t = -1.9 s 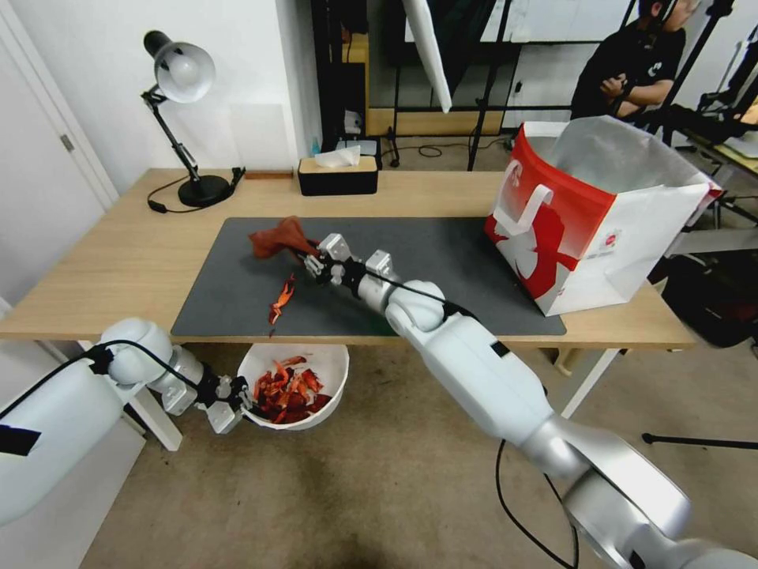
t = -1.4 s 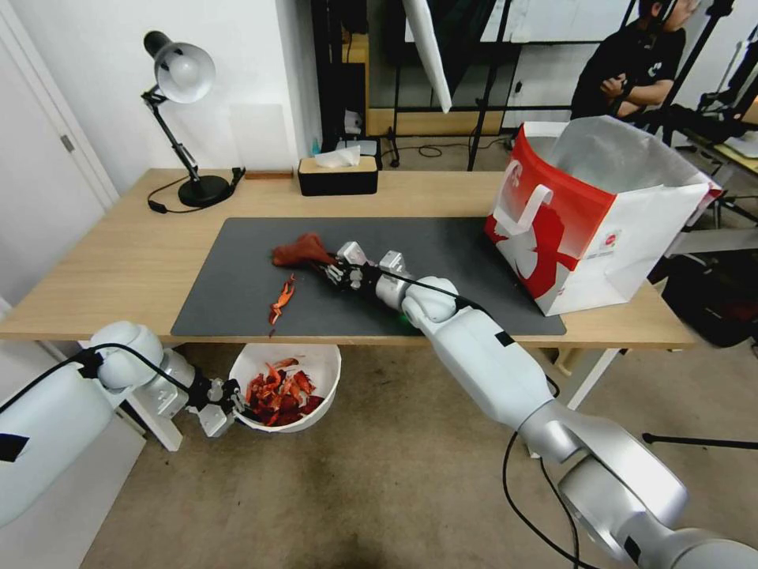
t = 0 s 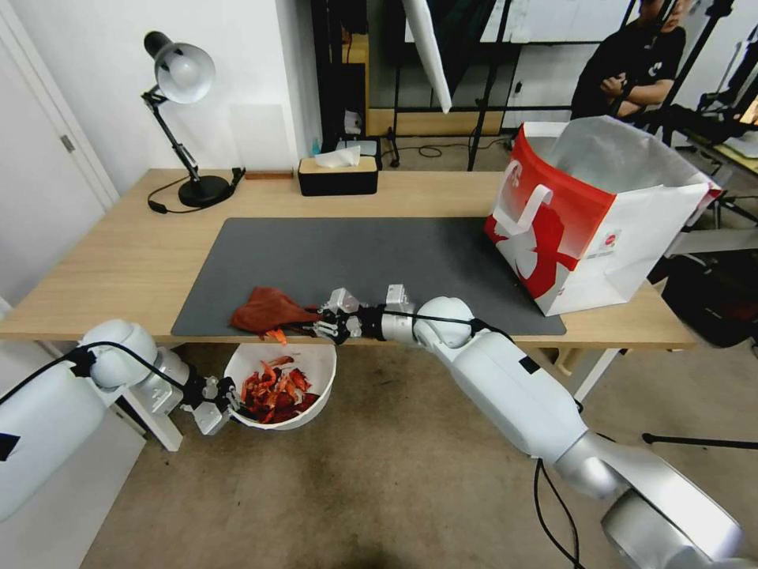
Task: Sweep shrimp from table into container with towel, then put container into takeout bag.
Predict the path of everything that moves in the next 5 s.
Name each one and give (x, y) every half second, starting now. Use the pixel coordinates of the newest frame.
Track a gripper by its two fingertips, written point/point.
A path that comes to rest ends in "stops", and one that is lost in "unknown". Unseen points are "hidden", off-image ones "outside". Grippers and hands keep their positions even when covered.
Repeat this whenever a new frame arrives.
reddish-brown towel: (272, 312) (272, 323) (271, 334) (323, 313) (408, 269) (467, 250) (477, 265) (477, 276) (476, 286) (476, 293) (477, 295)
red shrimp: (276, 333) (276, 346) (277, 359) (279, 366) (283, 369) (288, 371) (291, 372) (290, 374) (289, 376) (290, 379) (294, 385)
white round container: (280, 380) (279, 381) (279, 382) (281, 385) (285, 388) (290, 390) (292, 391) (291, 392) (290, 394) (291, 397) (295, 403)
pile of red shrimp: (277, 395) (278, 395) (278, 395) (281, 397) (285, 401) (290, 404) (292, 405) (291, 407) (290, 409) (290, 413) (293, 422)
robot's left gripper: (253, 418)/(252, 418) (250, 416)/(249, 416) (251, 419)/(251, 419) (251, 422)/(251, 422) (255, 424)/(254, 424) (262, 427)/(261, 427) (263, 429)/(263, 429) (262, 429)/(261, 429) (261, 430)/(261, 430) (260, 436)/(260, 437) (264, 439)/(264, 439)
robot's right gripper: (296, 318)/(294, 321) (300, 334)/(299, 338) (296, 346)/(295, 351) (307, 285)/(304, 288) (390, 238)/(387, 239) (478, 256)/(473, 256) (498, 268)/(473, 270) (510, 277)/(460, 281) (500, 272)/(448, 280) (523, 295)/(467, 306) (523, 343)/(466, 350)

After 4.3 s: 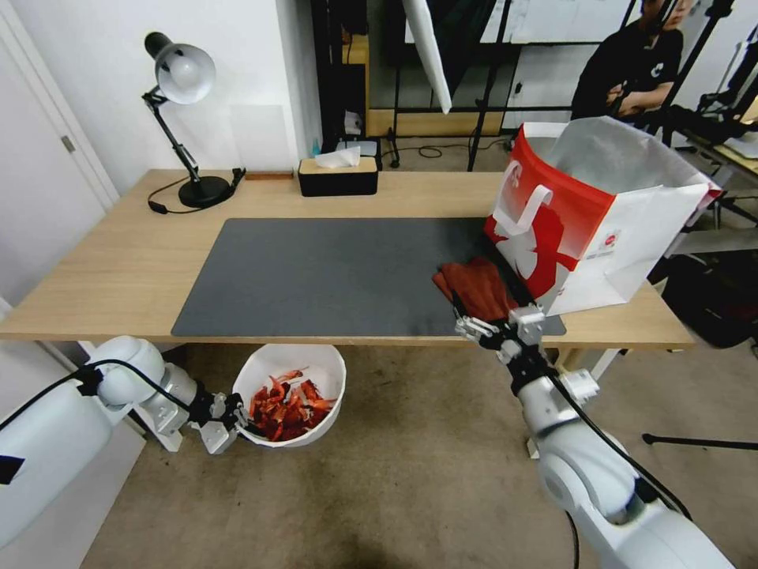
red shrimp: (288, 377) (292, 383) (301, 390) (327, 399) (357, 393) (371, 345) (387, 272) (408, 201) (448, 137) (481, 104) (526, 95)
white round container: (289, 395) (293, 401) (301, 410) (325, 428) (355, 429) (372, 373) (391, 287) (417, 203) (463, 133) (503, 97) (554, 88)
pile of red shrimp: (289, 410) (292, 418) (299, 429) (324, 445) (354, 445) (372, 394) (391, 312) (416, 232) (459, 165) (496, 133) (542, 127)
robot's left gripper: (261, 435)/(261, 435) (263, 438)/(262, 439) (261, 458)/(261, 458) (285, 467)/(285, 468) (311, 464)/(311, 464) (320, 427)/(320, 427) (347, 330)/(346, 330) (387, 257)/(387, 257) (432, 197)/(432, 197) (477, 161)/(477, 161) (530, 160)/(530, 160)
robot's right gripper: (511, 284)/(457, 293) (529, 332)/(472, 339) (522, 352)/(465, 358) (534, 352)/(474, 358) (551, 353)/(489, 358) (555, 357)/(494, 361) (549, 362)/(488, 366) (543, 367)/(483, 371) (539, 368)/(479, 373) stops

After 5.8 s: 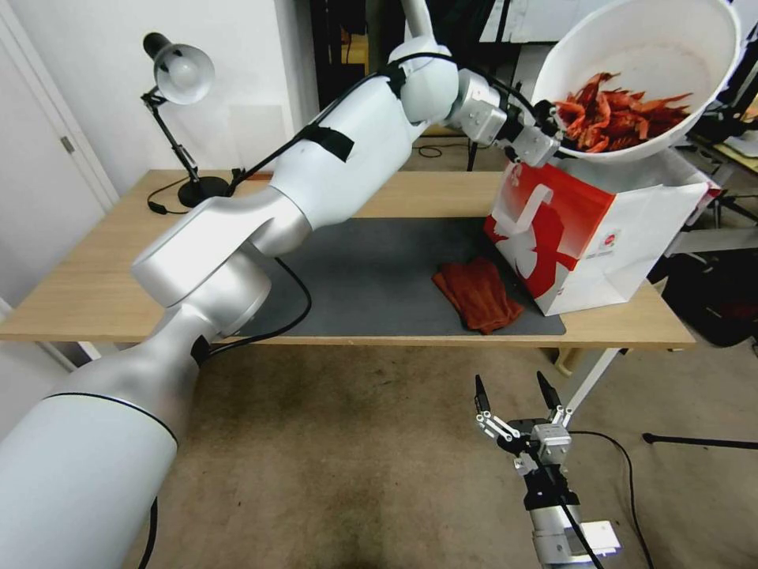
red shrimp: (597, 82) (588, 95) (582, 103) hidden hidden hidden hidden hidden hidden hidden hidden
white round container: (636, 75) (625, 88) (603, 123) (574, 184) (595, 186) (603, 188) stops
pile of red shrimp: (615, 119) (605, 129) (599, 136) hidden hidden hidden hidden hidden hidden hidden hidden
robot's left gripper: (578, 151)/(578, 151) (565, 159)/(565, 159) (571, 163)/(563, 172) (588, 136)/(556, 176) (591, 67)/(580, 139) (467, 86)/(513, 115) (441, 150)/(491, 166) (328, 235)/(377, 245) (284, 292)/(335, 302) (262, 337)/(316, 342) (258, 343)/(313, 344)
robot's right gripper: (538, 375)/(479, 378) (539, 374)/(480, 377) (537, 373)/(478, 376) (537, 372)/(478, 376) (533, 372)/(475, 376) (525, 372)/(467, 377) (521, 369)/(463, 375) (527, 361)/(468, 366) (540, 354)/(480, 356) (553, 365)/(492, 363) (541, 360)/(482, 361)

